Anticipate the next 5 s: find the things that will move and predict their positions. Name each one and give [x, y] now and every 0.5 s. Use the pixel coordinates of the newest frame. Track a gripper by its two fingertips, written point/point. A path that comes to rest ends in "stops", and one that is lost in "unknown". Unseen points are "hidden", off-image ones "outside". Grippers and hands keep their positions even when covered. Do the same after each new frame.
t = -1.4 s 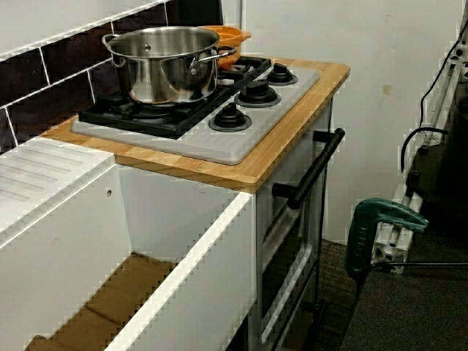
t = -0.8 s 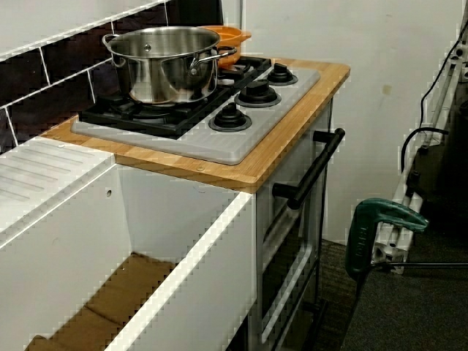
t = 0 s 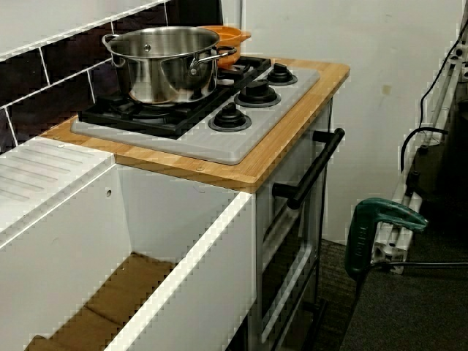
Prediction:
black robot gripper: outside outside outside outside outside outside outside [214, 5]/[238, 2] [212, 12]/[235, 9] [209, 20]/[232, 17] [209, 28]/[231, 24]

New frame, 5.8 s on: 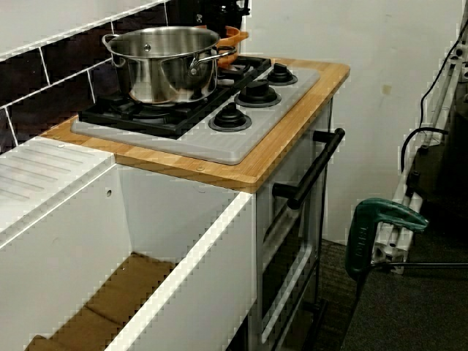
orange plastic pot: [214, 47] [215, 35] [216, 23] [217, 10] hidden hidden hidden hidden hidden hidden hidden

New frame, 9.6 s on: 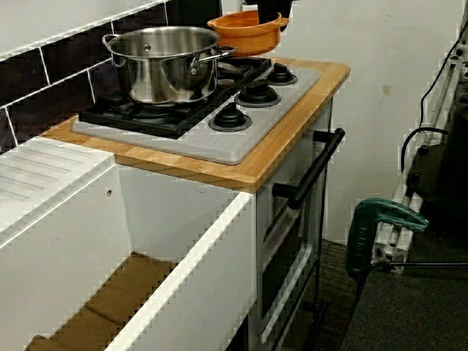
orange plastic pot: [248, 34] [241, 38] [235, 43] [229, 47] stops
black robot gripper: [269, 30]/[279, 29] [262, 35]/[272, 34] [254, 40]/[265, 40] [247, 46]/[258, 45] [240, 39]/[256, 36] [233, 29]/[256, 24] [225, 24]/[253, 16] [218, 26]/[244, 17] [211, 27]/[236, 18] [209, 38]/[234, 29] [210, 45]/[234, 37]

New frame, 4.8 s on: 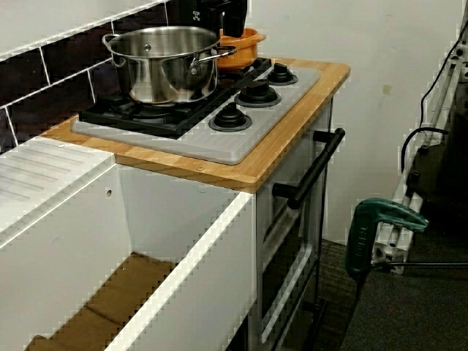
orange plastic pot: [230, 48] [234, 48] [239, 48] [243, 47] [246, 45] [249, 42] [249, 33] [245, 18] hidden hidden hidden
black robot gripper: [208, 45]/[233, 36] [214, 46]/[234, 39] [221, 47]/[235, 42] [226, 47]/[236, 44] [227, 46]/[236, 42] [227, 45]/[237, 39] [225, 36]/[235, 30] [222, 20]/[230, 14] outside outside outside

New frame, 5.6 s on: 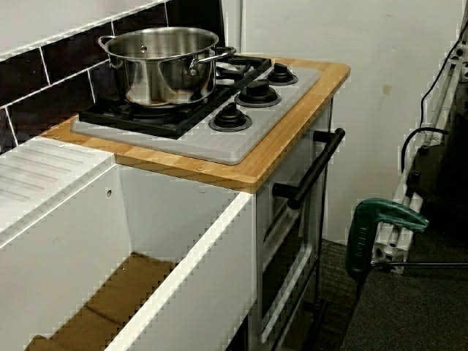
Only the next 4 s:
orange plastic pot: hidden hidden [256, 0] [253, 3] [248, 8] [260, 13] [262, 16] [251, 15] [240, 14]
black robot gripper: outside outside outside outside [212, 4]/[221, 0] [225, 11]/[235, 7] [231, 15]/[241, 11] [226, 16]/[235, 10] [222, 17]/[230, 10]

